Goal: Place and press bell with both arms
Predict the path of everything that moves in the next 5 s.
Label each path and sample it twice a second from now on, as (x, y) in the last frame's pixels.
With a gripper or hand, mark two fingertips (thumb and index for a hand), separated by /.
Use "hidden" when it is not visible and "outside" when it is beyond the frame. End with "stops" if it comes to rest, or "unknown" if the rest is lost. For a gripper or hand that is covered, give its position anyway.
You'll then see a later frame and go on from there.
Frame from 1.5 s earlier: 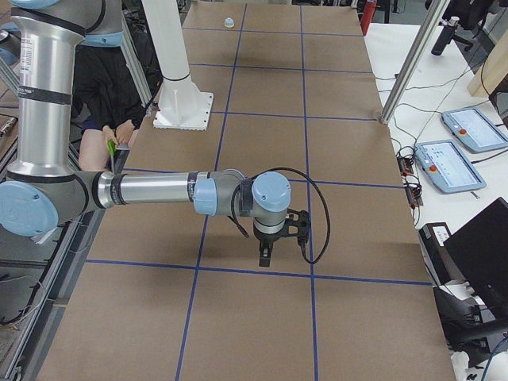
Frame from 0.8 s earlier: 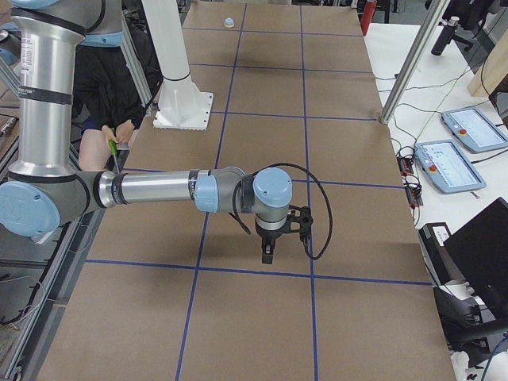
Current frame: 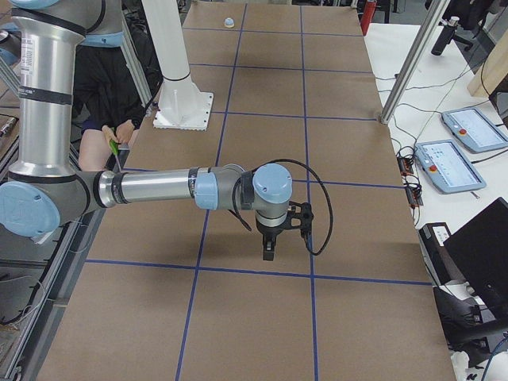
robot's left gripper: outside outside (258, 1)/(265, 13) (240, 16)/(250, 26) (227, 19)/(240, 25) (227, 22)/(239, 25) (225, 21)/(238, 22) (223, 22)/(236, 22) (223, 23)/(236, 24) stops
robot's right gripper: (271, 227)/(269, 255) (270, 227)/(269, 255) (270, 227)/(268, 254) (271, 225)/(270, 253) (273, 221)/(272, 249) (274, 217)/(274, 245) (274, 214)/(275, 241) (274, 211)/(275, 239) stops

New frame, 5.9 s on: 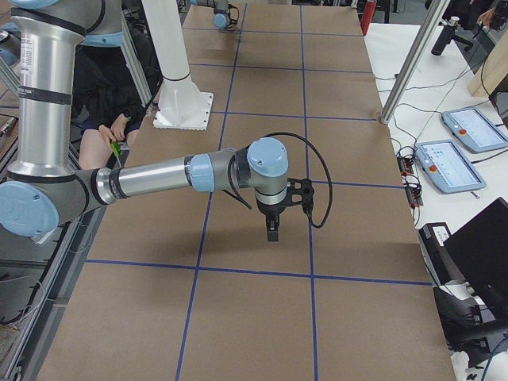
small blue and white bell: hidden hidden hidden hidden hidden (288, 38) (303, 52) (310, 72) (308, 94) (305, 104) (303, 111)
human hand on the left: (115, 141)/(112, 148) (121, 128)/(121, 137) (124, 119)/(127, 128) (124, 117)/(127, 124) (123, 117)/(126, 124) (123, 116)/(126, 123) (123, 114)/(127, 121) (123, 114)/(128, 121) (122, 116)/(126, 123) (114, 122)/(115, 129) (109, 128)/(107, 136)
robot's left gripper: (223, 25)/(233, 26) (224, 21)/(233, 22) (223, 14)/(231, 17) (231, 16)/(238, 21) (259, 22)/(265, 29) (287, 34)/(290, 41) (307, 48)/(308, 56) (317, 71)/(315, 78) (313, 96)/(310, 103) (311, 107)/(308, 113) (309, 110)/(305, 116)
robot's right gripper: (274, 210)/(274, 237) (274, 210)/(274, 237) (272, 209)/(273, 236) (272, 209)/(273, 236) (274, 208)/(275, 235) (276, 208)/(277, 235) (279, 205)/(281, 232) (284, 200)/(286, 227) stops

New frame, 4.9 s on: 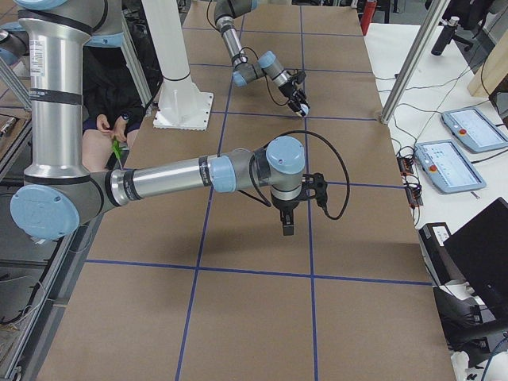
human hand on the left: (108, 127)/(106, 134) (112, 132)/(110, 139) (116, 138)/(113, 144) (120, 143)/(116, 149) (120, 143)/(116, 149) (120, 143)/(115, 149) outside outside (121, 143)/(116, 149) stops
robot's left gripper: (309, 109)/(306, 116) (308, 111)/(304, 117) (308, 112)/(304, 118) (307, 112)/(303, 118) (308, 108)/(302, 117) (317, 101)/(312, 110) (327, 86)/(323, 95) (327, 63)/(322, 72) (322, 42)/(318, 51) (315, 18)/(310, 28) (311, 10)/(305, 20)
robot's right gripper: (284, 204)/(287, 231) (284, 204)/(288, 230) (284, 204)/(288, 230) (284, 204)/(288, 230) (285, 202)/(289, 228) (299, 186)/(305, 211) (314, 137)/(316, 157) (312, 112)/(311, 119) (312, 101)/(312, 101) (310, 99)/(310, 99) (304, 105)/(304, 105)

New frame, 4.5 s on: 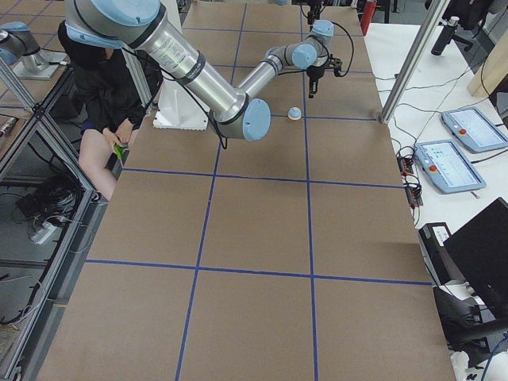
robot's left gripper: (315, 20)/(310, 29) (311, 10)/(306, 20) (311, 10)/(305, 20) (311, 10)/(305, 20) (310, 10)/(305, 20) (311, 10)/(305, 20) (307, 6)/(302, 16) outside/(294, 2) outside outside outside
robot's right gripper: (310, 99)/(310, 99) (305, 105)/(305, 105) (301, 107)/(301, 107) (298, 109)/(298, 109) (296, 111)/(296, 111) (298, 106)/(298, 106) (306, 97)/(306, 102) (309, 118)/(312, 134) (308, 162)/(314, 181) (294, 204)/(299, 228) (276, 227)/(278, 254)

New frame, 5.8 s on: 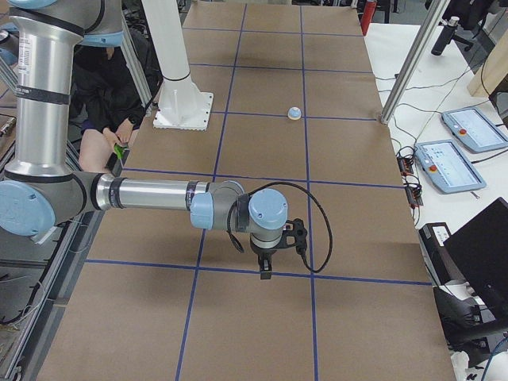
robot's right gripper: (262, 243)/(264, 272) (260, 243)/(262, 272) (259, 248)/(260, 277) (269, 244)/(271, 273) (273, 244)/(275, 273) (273, 244)/(275, 274) stops

